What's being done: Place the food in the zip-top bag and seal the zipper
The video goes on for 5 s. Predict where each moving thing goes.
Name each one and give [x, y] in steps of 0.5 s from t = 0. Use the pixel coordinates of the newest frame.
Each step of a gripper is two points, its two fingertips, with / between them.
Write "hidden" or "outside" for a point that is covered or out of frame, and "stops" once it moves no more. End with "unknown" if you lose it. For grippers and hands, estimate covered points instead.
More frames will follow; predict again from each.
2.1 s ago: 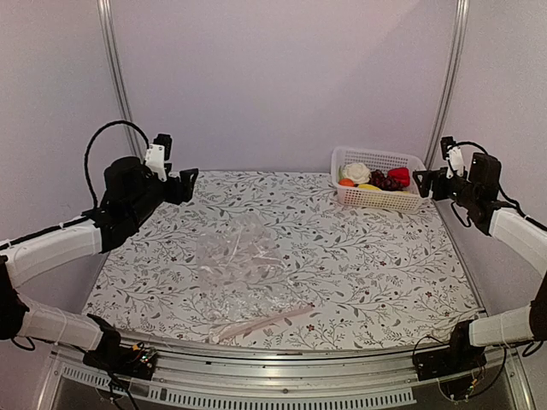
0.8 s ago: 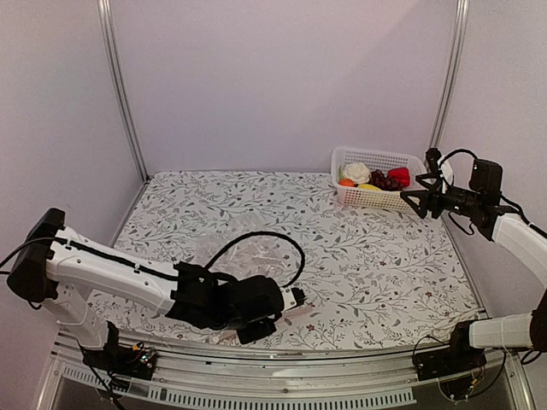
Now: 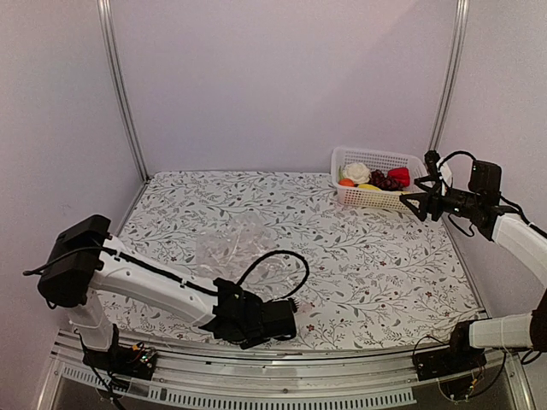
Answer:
clear zip-top bag: [248, 276] [256, 235] [275, 199] [287, 187] [284, 190] [267, 200] [260, 200] [265, 204] [267, 199] [278, 196] [285, 196]
robot's left gripper: [254, 319]/[254, 319] [271, 264]/[271, 264] [274, 202]/[274, 202] [282, 187]/[282, 187] [287, 190]/[287, 190] [273, 194]/[292, 195] [258, 183]/[273, 182] [247, 163]/[256, 161] [244, 157]/[244, 157] [250, 172]/[264, 170] [248, 189]/[263, 186]
robot's right gripper: [401, 197]/[415, 182] [398, 180]/[412, 168] [342, 177]/[350, 168] [295, 179]/[307, 169] [297, 168]/[309, 165] [288, 180]/[288, 180] [282, 182]/[282, 182] [281, 191]/[281, 191] [294, 178]/[294, 178] stops

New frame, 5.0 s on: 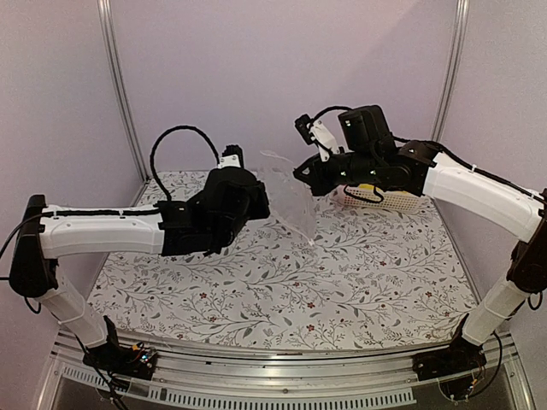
clear zip-top bag: [285, 196] [285, 196] [277, 193] [250, 186] [240, 184] stops
white plastic basket: [379, 182] [379, 182] [379, 182] [379, 182] [379, 182] [379, 182] [383, 190] [389, 203] [388, 215] [387, 220] [390, 228]
orange toy pumpkin: [347, 186] [347, 186] [347, 186] [347, 186] [347, 186] [347, 186] [349, 189] [351, 192] [351, 197] [351, 199] [353, 206]
white toy cauliflower: hidden hidden hidden hidden hidden [356, 173] [363, 179] [374, 187] [381, 196] [380, 201] [384, 209]
dark purple grapes: hidden hidden [385, 182] [385, 182] [385, 182] [385, 182] [388, 193] [392, 209] [389, 227] [385, 234] [388, 241]
red bell pepper: hidden hidden hidden [398, 178] [398, 178] [398, 178] [409, 192] [424, 214] [416, 232] [412, 240] [416, 249]
yellow toy squash: [368, 191] [368, 191] [368, 191] [368, 191] [368, 191] [368, 191] [369, 198] [370, 208] [363, 216] [359, 220] [362, 228]
yellow toy corn: [399, 197] [399, 197] [399, 197] [399, 197] [399, 197] [399, 197] [396, 209] [391, 225] [376, 238] [369, 244] [372, 253]
robot's left gripper: [248, 189]/[263, 186] [264, 193]/[271, 192] [257, 181]/[257, 181] [232, 166]/[232, 166] stops
robot's right gripper: [295, 174]/[295, 174] [296, 173]/[296, 173] [304, 169]/[304, 169] [305, 175]/[316, 166] [379, 170]/[386, 168] [405, 181]/[406, 180] [407, 198]/[407, 198] [390, 225]/[390, 225] [365, 249]/[366, 249] [381, 231]/[381, 231] [393, 257]/[393, 257]

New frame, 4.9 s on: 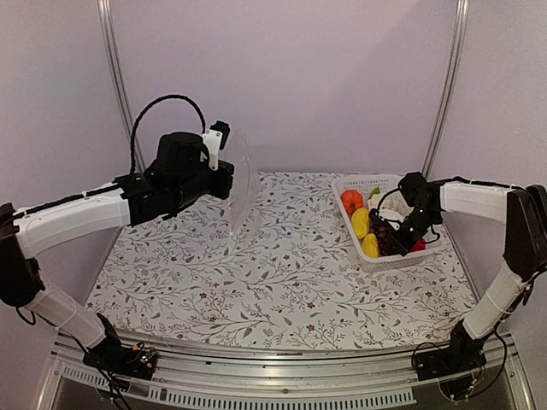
clear zip-top bag: [241, 182] [241, 184] [226, 184] [186, 177] [256, 226] [268, 220] [268, 220] [268, 220] [267, 218] [267, 214] [276, 207]
white plastic basket: [388, 223] [397, 242] stops
orange toy pumpkin: [351, 202] [356, 219] [356, 221] [356, 221] [356, 221] [356, 221] [356, 221] [356, 221] [360, 208] [363, 194] [345, 182]
white toy cauliflower: [382, 204] [388, 222] stops
dark purple grapes: [385, 237] [396, 254] stops
red bell pepper: [414, 243] [425, 265] stops
yellow toy squash: [361, 223] [367, 243] stops
yellow toy corn: [370, 247] [379, 271] stops
robot's left gripper: [232, 168]/[232, 168] [234, 171]/[234, 171] [222, 173]/[222, 173] [184, 164]/[184, 164] [281, 217]/[281, 217] [283, 216]/[283, 216] [283, 216]/[283, 216] [283, 215]/[283, 215] [283, 215]/[283, 215] [282, 213]/[282, 213] [294, 175]/[294, 175]
robot's right gripper: [389, 252]/[389, 252] [391, 280]/[391, 280] [381, 243]/[385, 237] [380, 195]/[390, 188] [372, 200]/[385, 193] [360, 215]/[375, 208] [354, 217]/[370, 211] [351, 218]/[362, 213] [354, 217]/[366, 212] [364, 196]/[375, 189] [351, 154]/[355, 143]

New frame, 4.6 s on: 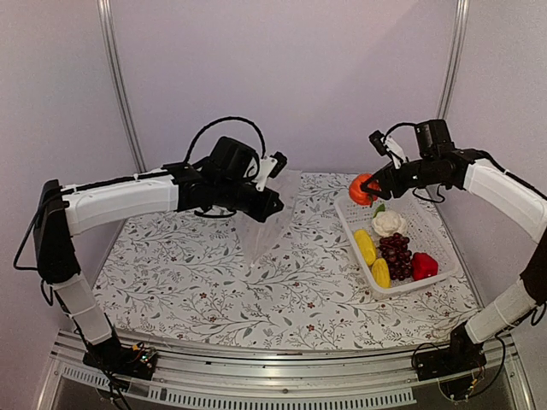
clear zip-top bag: [267, 214] [280, 204] [294, 195] [289, 199] [280, 206] [284, 201] [290, 198] [296, 198] [302, 198] [305, 193] [297, 190]
orange toy pumpkin: [364, 190] [337, 179] [311, 169] [304, 172] [309, 173] [356, 186] [380, 214] [378, 227] stops
robot's left gripper: [282, 207]/[282, 207] [298, 179]/[298, 179] [308, 178]/[308, 178] [297, 179]/[297, 179] [293, 183]/[293, 183] [292, 183]/[292, 183] [291, 188]/[291, 188] [301, 183]/[301, 183] [307, 186]/[309, 186] [298, 195]/[301, 194] [273, 186]/[273, 186]
robot's right gripper: [362, 187]/[373, 179] [343, 150]/[345, 139] [316, 162]/[315, 153] [309, 169]/[312, 160] [310, 171]/[318, 161] [348, 177]/[359, 170] [375, 223]/[391, 215] [332, 179]/[344, 165] [313, 189]/[316, 187] [313, 183]/[313, 183] [332, 178]/[332, 178]

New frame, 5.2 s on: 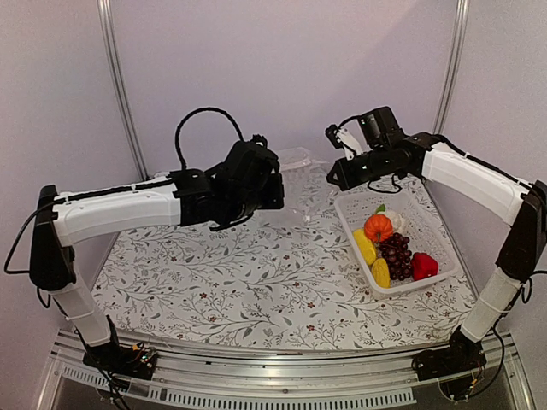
clear zip-top bag: [292, 188] [273, 193] [269, 191] [271, 192] [276, 197] [283, 197] [294, 189] [293, 190] [290, 193] [288, 197] [289, 204]
orange toy pumpkin: [378, 227] [378, 227] [378, 227] [377, 227] [377, 226] [363, 199] [337, 167] [325, 166] [315, 166] [315, 173] [319, 178]
robot's left gripper: [273, 187]/[273, 187] [265, 190]/[265, 190] [259, 188]/[259, 188] [267, 193]/[267, 193] [270, 197]/[270, 197] [277, 202]/[277, 202] [293, 191]/[293, 191] [295, 188]/[295, 188] [295, 193]/[295, 193] [300, 189]/[300, 189] [306, 189]/[306, 189]
robot's right gripper: [329, 179]/[330, 179] [329, 177]/[338, 167] [375, 215]/[389, 206] [375, 225]/[389, 212] [377, 229]/[385, 220] [379, 198]/[386, 188] [345, 174]/[345, 163] [325, 172]/[324, 165] [321, 172]/[322, 165] [319, 178]/[323, 173] [321, 183]/[329, 179]

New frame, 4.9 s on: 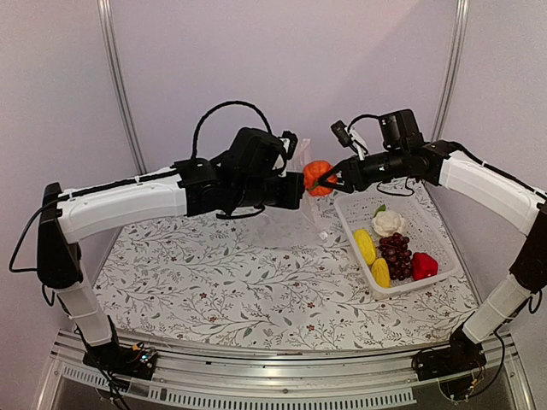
clear zip-top bag: [290, 203] [287, 206] [284, 208] [275, 223] [267, 239] [280, 224] [293, 210] [303, 201] [306, 201] [308, 201] [305, 192]
orange toy pumpkin: [320, 178] [318, 179] [316, 181] [313, 187] [313, 193] [335, 204] [358, 215] [375, 223] stops
robot's left gripper: [304, 190]/[304, 190] [309, 191]/[309, 191] [305, 195]/[305, 195] [307, 202]/[307, 202] [307, 209]/[307, 209] [302, 206]/[302, 206] [297, 206]/[297, 206] [304, 203]/[304, 203] [310, 203]/[310, 203] [288, 209]/[288, 209] [273, 199]/[273, 199]
robot's right gripper: [321, 182]/[328, 178] [322, 182]/[329, 178] [316, 183]/[324, 182] [314, 190]/[325, 189] [302, 200]/[312, 194] [318, 193]/[328, 189] [380, 207]/[390, 203] [365, 202]/[384, 193] [325, 190]/[333, 177] [319, 194]/[319, 194] [335, 184]/[335, 184]

